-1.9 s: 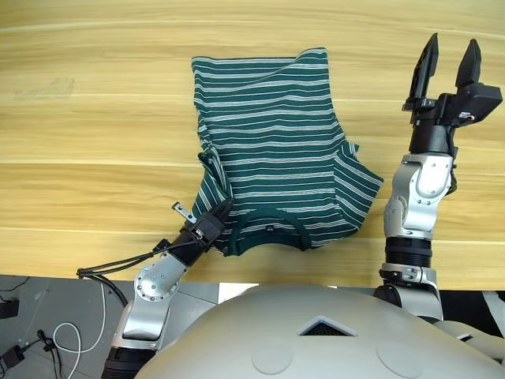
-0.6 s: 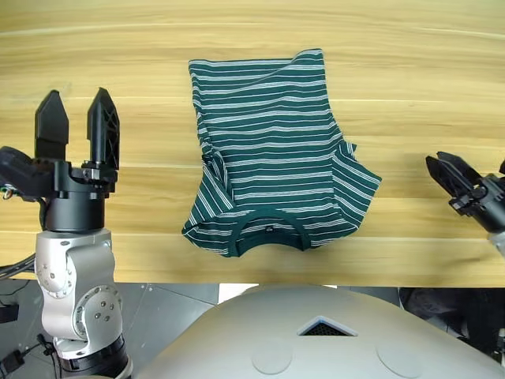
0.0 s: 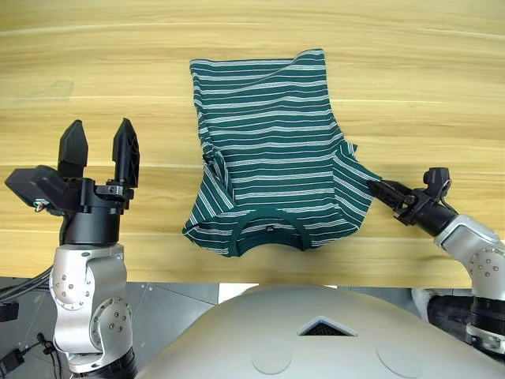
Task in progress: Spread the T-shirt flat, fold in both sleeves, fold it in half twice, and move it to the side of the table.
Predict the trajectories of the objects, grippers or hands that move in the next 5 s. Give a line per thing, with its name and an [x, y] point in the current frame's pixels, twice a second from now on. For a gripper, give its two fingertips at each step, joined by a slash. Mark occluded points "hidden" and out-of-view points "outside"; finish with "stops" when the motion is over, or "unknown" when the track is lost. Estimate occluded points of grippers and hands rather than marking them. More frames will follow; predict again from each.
left gripper: [79, 119]/[125, 118] [96, 121]/[141, 121] [118, 123]/[163, 127] [129, 127]/[174, 133] [137, 130]/[181, 137] [145, 133]/[188, 141] [148, 132]/[190, 141] [150, 131]/[193, 140] [153, 130]/[196, 140] [157, 154]/[191, 176] [162, 177]/[186, 212]
right gripper: [366, 183]/[376, 181] [366, 184]/[378, 181] [364, 188]/[370, 186] [365, 182]/[374, 179] [366, 179]/[372, 176] [366, 176]/[369, 174] [350, 176]/[353, 173] [334, 176]/[337, 172] [317, 176]/[321, 171] [346, 159]/[354, 148] [375, 141]/[387, 125]

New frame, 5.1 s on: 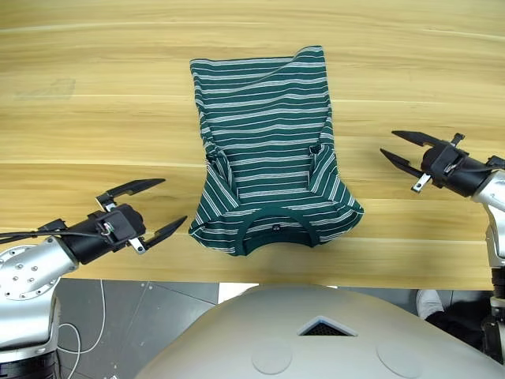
green striped T-shirt: [269, 154] [269, 154] [269, 154] [269, 154] [269, 154] [269, 154] [269, 153] [270, 152] [265, 149] [265, 160] [268, 176]
left gripper: [166, 180]/[188, 216] [175, 213]/[172, 245] [199, 211]/[195, 244] [219, 216]/[213, 240] [219, 227]/[217, 231] [219, 226]/[217, 231] [220, 224]/[217, 229] [220, 221]/[218, 226] [205, 214]/[204, 218] [197, 218]/[196, 223] [196, 226]/[194, 233]
right gripper: [380, 148]/[391, 132] [384, 194]/[384, 182] [367, 199]/[367, 187] [357, 201]/[356, 189] [355, 206]/[353, 193] [355, 208]/[352, 188] [351, 209]/[349, 192] [345, 209]/[344, 201] [340, 205]/[339, 201] [349, 201]/[347, 195] [362, 198]/[359, 190]

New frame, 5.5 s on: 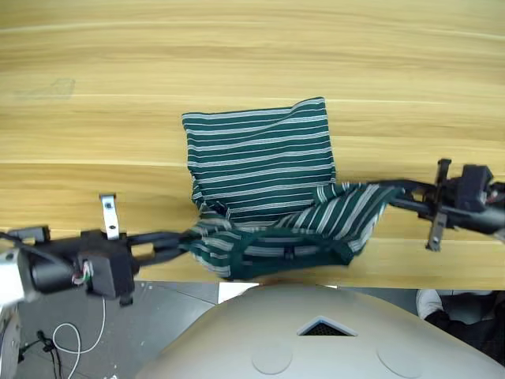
green striped T-shirt: [271, 192] [265, 170] [260, 148] [257, 140] [255, 134] [255, 134] [259, 132] [276, 152] [273, 166] [273, 166] [280, 162]
left gripper: [194, 235]/[193, 243] [195, 176]/[195, 184] [196, 118]/[196, 124] [185, 91]/[195, 102] [168, 65]/[189, 84] [137, 13]/[175, 40] [143, 0]/[197, 6] [166, 0]/[215, 1] [194, 0]/[236, 18] [184, 58]/[220, 79] [189, 90]/[219, 113]
right gripper: [374, 195]/[371, 186] [345, 156]/[344, 148] [316, 118]/[317, 111] [318, 104]/[326, 93] [322, 94]/[335, 80] [320, 67]/[335, 50] [315, 96]/[324, 84] [339, 156]/[346, 138] [309, 216]/[315, 197] [271, 157]/[276, 138] [260, 118]/[268, 102]

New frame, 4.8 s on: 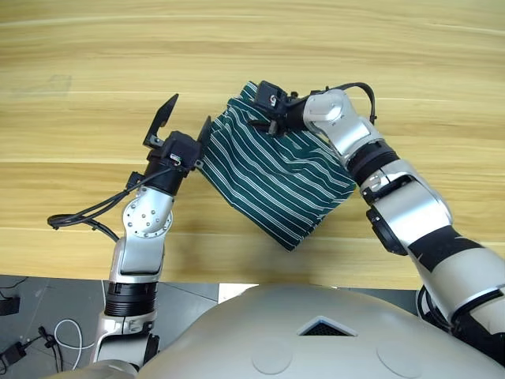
green striped T-shirt: [273, 166] [290, 156] [301, 177] [295, 190] [293, 196] [293, 196] [293, 196] [293, 196] [293, 197] [291, 195] [285, 187]
left gripper: [178, 93]/[210, 115] [205, 85]/[234, 110] [239, 99]/[262, 128] [205, 99]/[230, 128] [199, 149]/[213, 175] [213, 207]/[212, 228] [237, 226]/[230, 246] [250, 229]/[243, 250] [256, 234]/[250, 251] [251, 244]/[249, 249] [242, 238]/[241, 246]
right gripper: [248, 122]/[253, 103] [279, 114]/[290, 99] [318, 136]/[332, 127] [338, 118]/[355, 106] [351, 136]/[367, 117] [356, 210]/[360, 191] [346, 257]/[343, 240] [339, 258]/[333, 240] [334, 254]/[328, 239] [331, 243]/[329, 239] [337, 227]/[336, 221]

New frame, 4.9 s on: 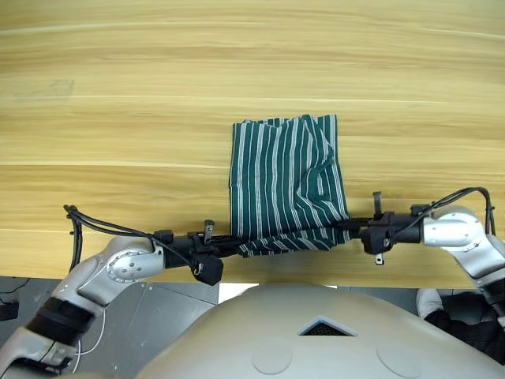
green striped T-shirt: [286, 187] [286, 193] [290, 209] [286, 214] [286, 205] [285, 198] [282, 189] [282, 189] [286, 187] [310, 173] [402, 137]
left gripper: [245, 242]/[244, 248] [233, 238]/[233, 248] [230, 254]/[230, 263] [231, 250]/[231, 259] [232, 217]/[232, 224] [234, 190]/[236, 197] [223, 151]/[235, 164] [178, 108]/[214, 127] [94, 40]/[157, 47] [116, 48]/[175, 56] [110, 58]/[170, 66]
right gripper: [335, 228]/[333, 224] [345, 222]/[344, 213] [350, 226]/[349, 217] [344, 223]/[344, 214] [333, 196]/[334, 188] [326, 179]/[330, 171] [326, 164]/[338, 150] [318, 141]/[342, 113] [269, 152]/[279, 117] [301, 141]/[312, 109] [425, 118]/[455, 113]

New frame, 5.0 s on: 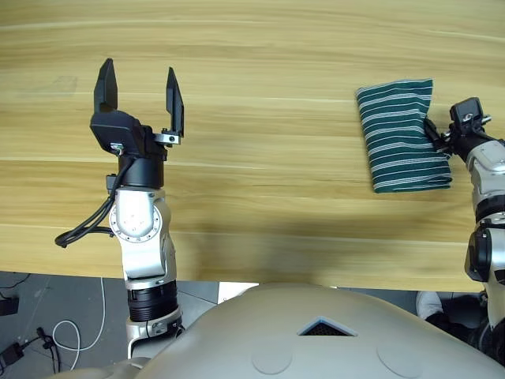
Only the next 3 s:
green striped T-shirt: [402, 137] [413, 135] stops
left gripper: [110, 58]/[170, 66] [122, 62]/[179, 71] [152, 46]/[209, 61] [172, 62]/[220, 73] [169, 59]/[217, 67] [160, 51]/[210, 58] [153, 45]/[205, 50]
right gripper: [425, 118]/[455, 113] [436, 119]/[466, 115] [384, 47]/[429, 17] [374, 61]/[417, 52] [374, 61]/[417, 57] [378, 58]/[420, 55] [380, 55]/[422, 54]

